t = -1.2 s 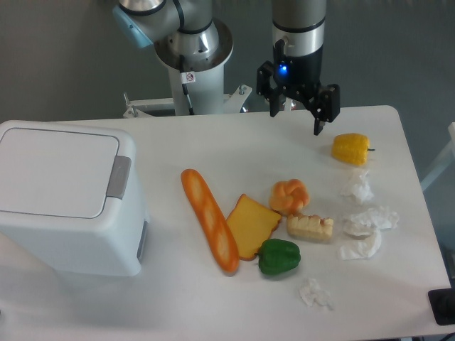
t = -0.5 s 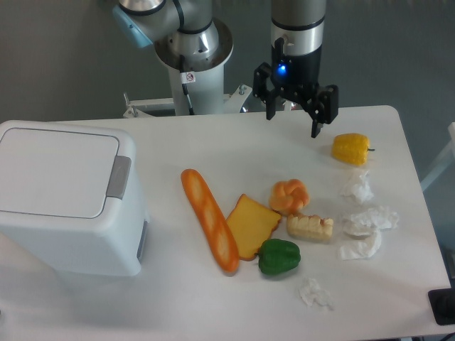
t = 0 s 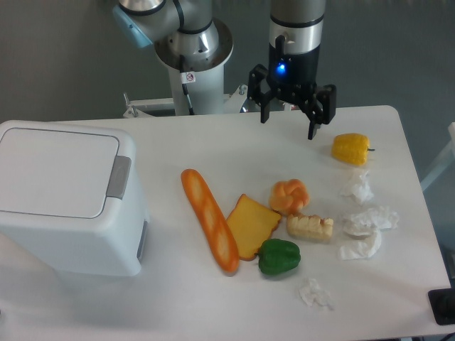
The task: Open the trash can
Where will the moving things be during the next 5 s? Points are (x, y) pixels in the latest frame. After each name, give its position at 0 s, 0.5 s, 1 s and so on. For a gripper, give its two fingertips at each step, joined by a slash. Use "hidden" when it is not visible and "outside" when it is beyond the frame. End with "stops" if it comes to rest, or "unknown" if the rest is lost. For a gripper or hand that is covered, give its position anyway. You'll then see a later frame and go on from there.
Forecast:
gripper: (309, 137)/(266, 121) (295, 140)/(245, 128) (270, 161)/(216, 155) (246, 176)/(192, 169) (228, 179)/(176, 174) (217, 181)/(166, 176) (205, 183)/(154, 178) (195, 185)/(143, 179) (187, 189)/(135, 183) (183, 190)/(133, 183) (182, 190)/(131, 183)

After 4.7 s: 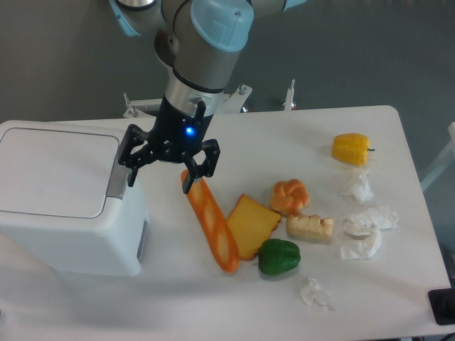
white trash can lid: (54, 172) (54, 172) (54, 172) (54, 172) (54, 172) (53, 171) (53, 171) (51, 170) (33, 161) (14, 153) (4, 148)
gripper: (183, 190)/(132, 184) (182, 190)/(131, 183) (178, 191)/(127, 184) (177, 191)/(127, 184) (177, 191)/(127, 184) (177, 191)/(127, 184) (177, 191)/(127, 184) (177, 192)/(127, 185) (176, 192)/(126, 185) (176, 190)/(125, 183) (210, 197)/(158, 190)

